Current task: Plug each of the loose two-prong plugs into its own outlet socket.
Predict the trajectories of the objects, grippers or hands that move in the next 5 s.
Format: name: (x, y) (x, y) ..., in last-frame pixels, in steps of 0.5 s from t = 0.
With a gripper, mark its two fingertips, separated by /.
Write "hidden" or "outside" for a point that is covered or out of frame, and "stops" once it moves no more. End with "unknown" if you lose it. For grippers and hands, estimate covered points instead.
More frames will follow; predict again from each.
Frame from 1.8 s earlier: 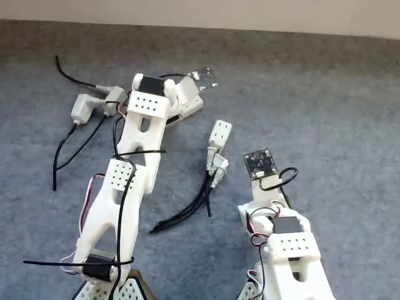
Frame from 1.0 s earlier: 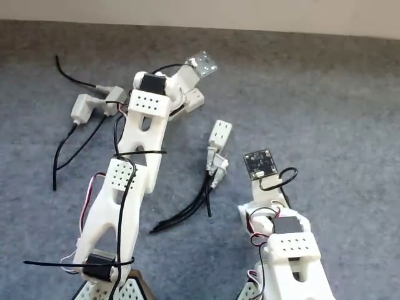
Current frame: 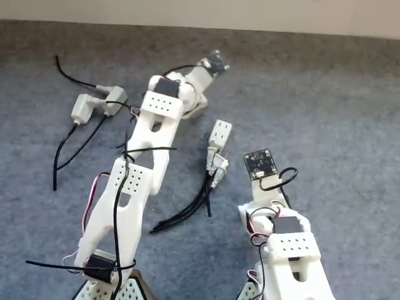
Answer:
white outlet socket with black cord: (191, 105) (172, 140) (154, 174) (134, 218) (133, 220) (140, 198) (151, 190) (155, 190) stops
left gripper: (181, 101)/(192, 115) (163, 134)/(172, 151) (145, 167)/(152, 187) (128, 210)/(129, 230) (128, 211)/(128, 231) (136, 190)/(137, 209) (147, 181)/(149, 201) (141, 176)/(151, 201) (111, 157)/(137, 167) (75, 134)/(115, 121) (69, 133)/(107, 118)
right gripper: (266, 204)/(278, 200) (266, 204)/(278, 200) (266, 204)/(278, 200) (266, 204)/(278, 200) (266, 204)/(278, 200) (266, 204)/(278, 200) (266, 204)/(278, 200) (266, 204)/(278, 200) (257, 198)/(270, 194) (239, 186)/(254, 182) (218, 174)/(237, 173)

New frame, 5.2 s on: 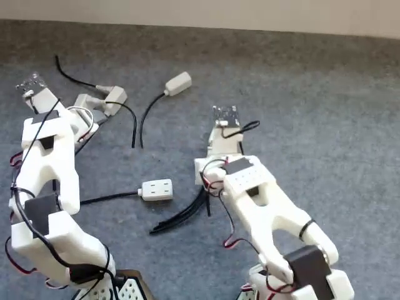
white two-prong plug with black cord: hidden hidden hidden hidden hidden (197, 181) (216, 163) (231, 159) (236, 175) (240, 191) (238, 190)
left gripper: (69, 133)/(107, 118) (69, 133)/(108, 118) (70, 133)/(109, 119) (71, 133)/(111, 119) (72, 133)/(112, 119) (72, 133)/(112, 119) (74, 133)/(113, 119) (75, 133)/(115, 119) (76, 133)/(116, 119) stops
right gripper: (212, 171)/(231, 171) (206, 167)/(221, 167) (200, 169)/(215, 168) (195, 171)/(209, 169) (189, 172)/(202, 171) (194, 172)/(206, 171) (213, 155)/(224, 153) (227, 155)/(238, 151) (232, 175)/(241, 169) (236, 194)/(245, 187) (234, 193)/(243, 186)

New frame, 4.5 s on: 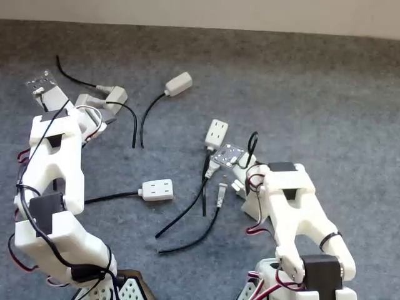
white two-prong plug with black cord: (240, 191) (238, 190) (236, 189) (227, 187) (184, 177) (178, 184) (173, 188) (173, 189) (178, 189) (180, 186) (178, 183)
left gripper: (76, 133)/(116, 119) (78, 135)/(118, 121) (80, 136)/(120, 123) (90, 139)/(130, 129) (103, 141)/(148, 133) (121, 181)/(167, 180) (130, 189)/(173, 196) (127, 187)/(172, 193) (124, 186)/(171, 189) (117, 178)/(165, 176) (81, 142)/(126, 129)
right gripper: (236, 194)/(245, 187) (234, 193)/(243, 186) (233, 192)/(241, 185) (223, 190)/(233, 183) (182, 183)/(191, 174) (176, 190)/(185, 181) (172, 194)/(181, 185) (172, 195)/(181, 186) (175, 193)/(184, 185) (177, 190)/(186, 182) (174, 186)/(184, 179)

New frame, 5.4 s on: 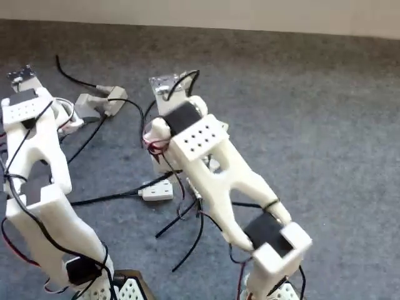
white outlet socket with black cord: (155, 190) (155, 190) (155, 190) (155, 190) (156, 190) (156, 191) (156, 191) (162, 194) (163, 194) (168, 197) (171, 198)
white two-prong plug with black cord: (174, 176) (166, 172) (168, 178) (164, 180) (164, 181) (165, 182) (167, 183) (172, 186) (174, 188) (178, 192) (179, 193)
left gripper: (62, 129)/(101, 117) (36, 128)/(72, 116) (25, 130)/(60, 116) (20, 131)/(54, 116) (15, 133)/(49, 116) (11, 135)/(45, 118) (11, 135)/(44, 118) (11, 134)/(43, 117) (11, 137)/(45, 122) (28, 139)/(65, 129) (65, 142)/(96, 145)
right gripper: (168, 177)/(179, 174) (161, 172)/(172, 169) (161, 176)/(173, 173) (159, 178)/(170, 175) (158, 179)/(169, 176) (159, 180)/(170, 177) (161, 181)/(172, 178) (166, 184)/(177, 181) (165, 187)/(190, 179) (161, 181)/(199, 170) (187, 183)/(226, 172)

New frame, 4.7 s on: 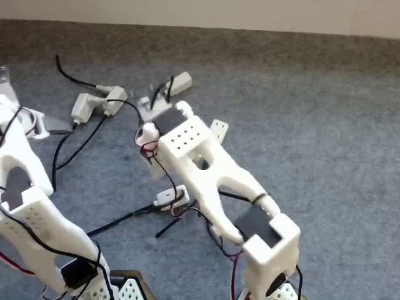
white outlet socket with black cord: (171, 198) (171, 198) (171, 198) (171, 198) (169, 189) (150, 157) (106, 109) (103, 100) (121, 105) (132, 107) (129, 109)
white two-prong plug with black cord: (179, 194) (179, 192) (179, 190) (180, 191) (181, 186) (163, 153) (119, 103) (114, 89) (131, 98) (145, 103) (146, 107)
left gripper: (36, 140)/(74, 132) (84, 143)/(111, 153) (132, 146)/(148, 175) (159, 173)/(167, 202) (166, 181)/(173, 203) (145, 150)/(155, 169) (99, 105)/(113, 118) (94, 97)/(109, 111) (111, 100)/(126, 112) (122, 101)/(137, 113) (117, 94)/(139, 108)
right gripper: (159, 178)/(202, 166) (205, 187)/(243, 176) (251, 195)/(284, 186) (265, 198)/(294, 190) (264, 200)/(294, 192) (264, 200)/(294, 192) (264, 200)/(294, 192) (264, 200)/(294, 192) (264, 200)/(294, 192) (264, 202)/(294, 194) (267, 202)/(297, 195)

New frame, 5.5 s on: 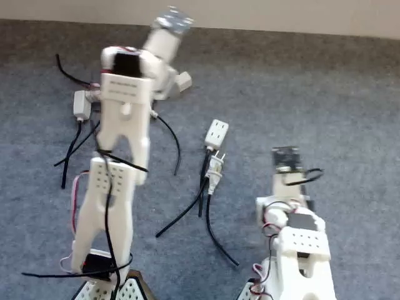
white outlet socket with black cord: (216, 136) (216, 136) (215, 136) (204, 131) (186, 124) (169, 133) (157, 206) (161, 222) (162, 217) (161, 209) (161, 202)
white two-prong plug with black cord: (214, 166) (214, 166) (214, 166) (210, 163) (203, 157) (198, 152) stops
left gripper: (139, 86)/(166, 99) (188, 115)/(211, 130) (204, 131)/(223, 142) (194, 129)/(210, 140) (174, 122)/(187, 136) (156, 130)/(165, 147) (146, 197)/(149, 217) (150, 212)/(151, 233) (151, 207)/(152, 228) (150, 200)/(153, 221) (149, 194)/(153, 214)
right gripper: (282, 202)/(311, 201) (296, 202)/(325, 206) (296, 202)/(325, 206) (294, 202)/(323, 204) (290, 201)/(320, 202) stops

